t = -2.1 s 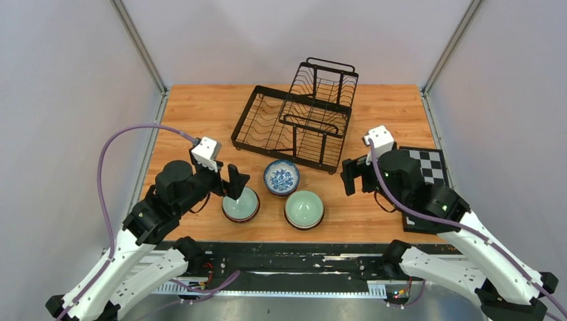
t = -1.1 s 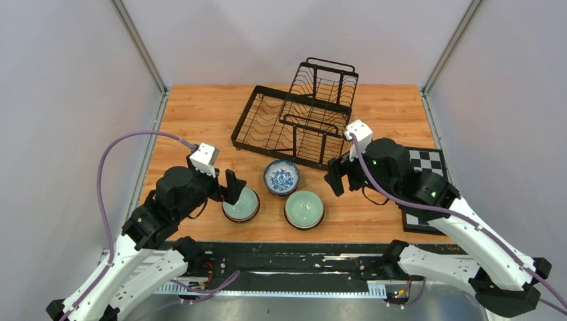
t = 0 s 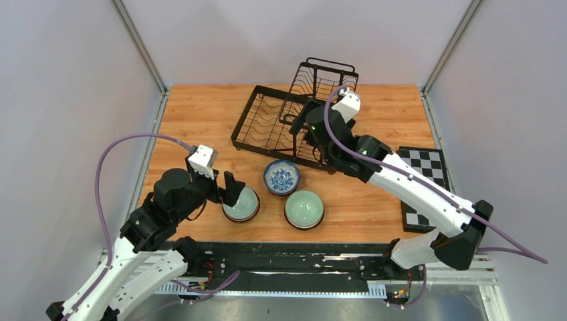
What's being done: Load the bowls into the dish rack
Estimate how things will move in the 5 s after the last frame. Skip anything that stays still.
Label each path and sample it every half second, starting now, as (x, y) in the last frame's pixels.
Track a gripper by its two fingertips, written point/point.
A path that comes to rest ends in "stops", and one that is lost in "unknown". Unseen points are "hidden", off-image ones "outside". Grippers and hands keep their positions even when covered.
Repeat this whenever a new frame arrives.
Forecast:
robot's left gripper: (220, 171)/(245, 182) (220, 172)/(245, 184) (220, 173)/(245, 184) (221, 173)/(245, 184) (221, 173)/(246, 184) (221, 173)/(246, 184) (221, 173)/(246, 183) (220, 174)/(245, 183) (220, 172)/(246, 179) (224, 149)/(247, 149) (230, 125)/(248, 123)
robot's right gripper: (295, 120)/(322, 132) (291, 115)/(314, 132) (295, 113)/(314, 134) (302, 111)/(318, 133) (304, 113)/(316, 132) (310, 110)/(320, 125) (320, 114)/(321, 114) (321, 114)/(321, 114) (326, 128)/(331, 131) (337, 154)/(350, 156) (345, 166)/(359, 165)

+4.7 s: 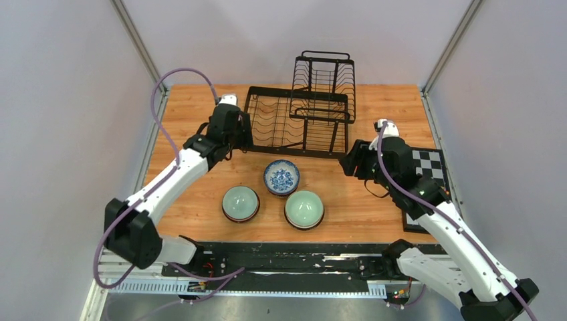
large pale green bowl: (304, 210) (304, 210) (304, 210) (304, 210) (304, 210) (304, 210) (304, 210) (304, 210) (304, 210) (306, 214) (311, 221)
robot's left gripper: (228, 138)/(249, 136) (232, 120)/(248, 118) (237, 120)/(246, 119) (243, 122)/(243, 122) (243, 131)/(243, 131) (242, 140)/(242, 140) (240, 148)/(240, 148) (233, 149)/(245, 142) (223, 153)/(238, 145) (218, 161)/(235, 154) (219, 164)/(237, 158)
robot's right gripper: (341, 160)/(355, 161) (347, 169)/(362, 168) (345, 173)/(360, 172) (337, 174)/(351, 174) (334, 169)/(343, 171) (322, 169)/(332, 170) (318, 188)/(335, 186) (313, 203)/(330, 200) (311, 210)/(326, 208) (316, 212)/(320, 212) (325, 220)/(329, 220)

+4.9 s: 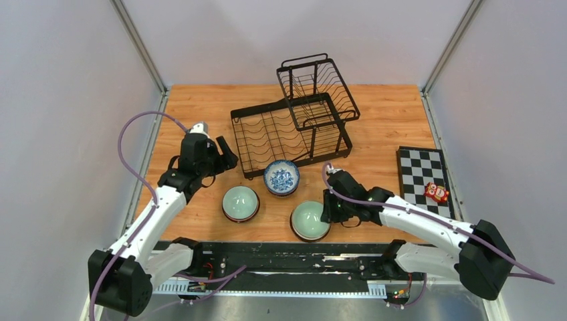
large pale green bowl: (310, 221) (318, 224) (324, 227) stops
blue and white patterned bowl: (282, 177) (282, 177) (282, 177) (282, 177) (282, 177) (282, 177) (281, 177) (279, 179) (281, 185) (282, 189) (282, 190)
robot's left gripper: (219, 164)/(237, 157) (219, 165)/(237, 159) (218, 165)/(237, 160) (213, 160)/(234, 158) (215, 168)/(236, 168) (216, 170)/(237, 171) (217, 172)/(239, 174) (217, 173)/(239, 174) (216, 172)/(239, 174) (221, 174)/(243, 175) (242, 177)/(263, 181)
robot's right gripper: (323, 219)/(327, 218) (337, 225)/(342, 224) (337, 221)/(346, 220) (328, 196)/(349, 194) (299, 181)/(323, 180) (284, 178)/(307, 180) (283, 183)/(300, 186) (288, 185)/(294, 186) (290, 189)/(295, 190) (294, 194)/(297, 194) (293, 193)/(296, 193)

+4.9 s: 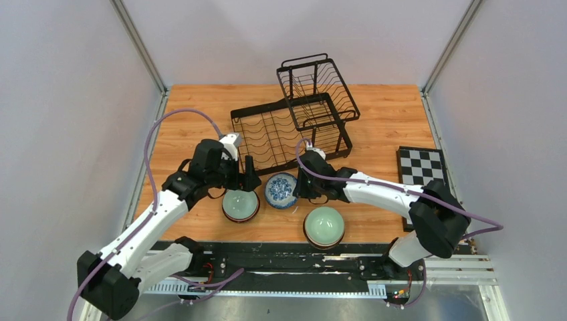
blue and white patterned bowl: (283, 191) (279, 187) (279, 185) (282, 180) (284, 178) (283, 182) (282, 186) (280, 188) (280, 186) (281, 188) (281, 194)
robot's left gripper: (240, 178)/(261, 181) (252, 175)/(272, 178) (259, 180)/(275, 183) (267, 182)/(275, 183) (271, 178)/(277, 179) (271, 180)/(276, 180) (269, 185)/(274, 186) (270, 185)/(277, 186) (271, 184)/(278, 186) (273, 185)/(278, 187) (270, 193)/(275, 194)

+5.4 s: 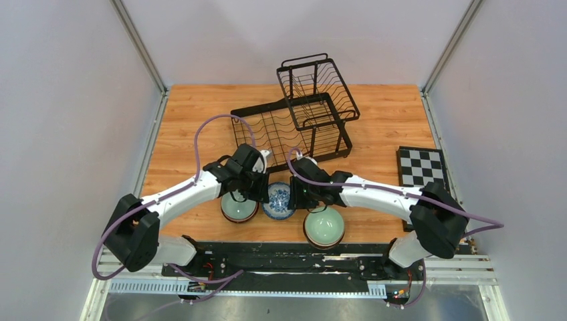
black wire dish rack: (295, 118) (295, 118) (295, 118) (295, 118) (295, 118) (295, 118) (295, 118) (295, 118) (295, 118) (298, 118) (309, 116)
robot's left gripper: (266, 200)/(270, 201) (264, 207)/(267, 208) (263, 203)/(266, 204) (266, 195)/(271, 197) (261, 188)/(271, 191) (261, 188)/(271, 191) (252, 172)/(268, 177) (230, 141)/(254, 143) (228, 140)/(248, 140) (241, 146)/(241, 146) (253, 145)/(253, 145)
robot's right gripper: (288, 207)/(295, 207) (287, 214)/(294, 213) (288, 210)/(294, 209) (287, 210)/(296, 209) (282, 200)/(292, 199) (283, 196)/(294, 195) (288, 182)/(303, 179) (310, 160)/(332, 159) (324, 157)/(346, 157) (333, 157)/(346, 158) (340, 160)/(340, 160)

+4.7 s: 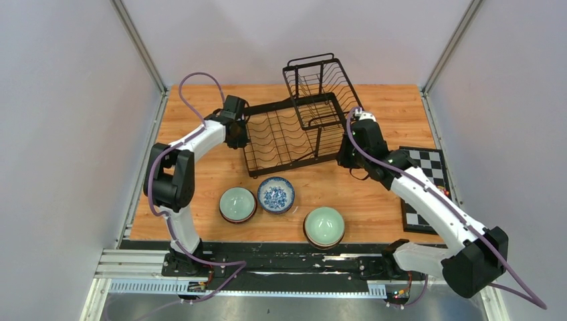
black wire dish rack: (301, 117) (312, 116) (318, 115) (323, 114) (325, 113) (320, 113) (315, 113) stops
robot's left gripper: (245, 146)/(245, 146) (258, 145)/(259, 145) (266, 146)/(267, 145) (273, 148)/(273, 148) (276, 154)/(276, 154) (274, 158)/(276, 157) (275, 163)/(289, 165) (253, 140)/(271, 142) (248, 120)/(267, 125) (247, 118)/(264, 123) (257, 126)/(259, 127)
robot's right gripper: (337, 156)/(341, 157) (343, 165)/(343, 165) (344, 164)/(344, 164) (346, 155)/(346, 155) (347, 154)/(347, 154) (342, 145)/(343, 145) (347, 133)/(347, 133) (342, 139)/(353, 142) (322, 155)/(340, 157) (309, 161)/(327, 165) (306, 163)/(320, 167)

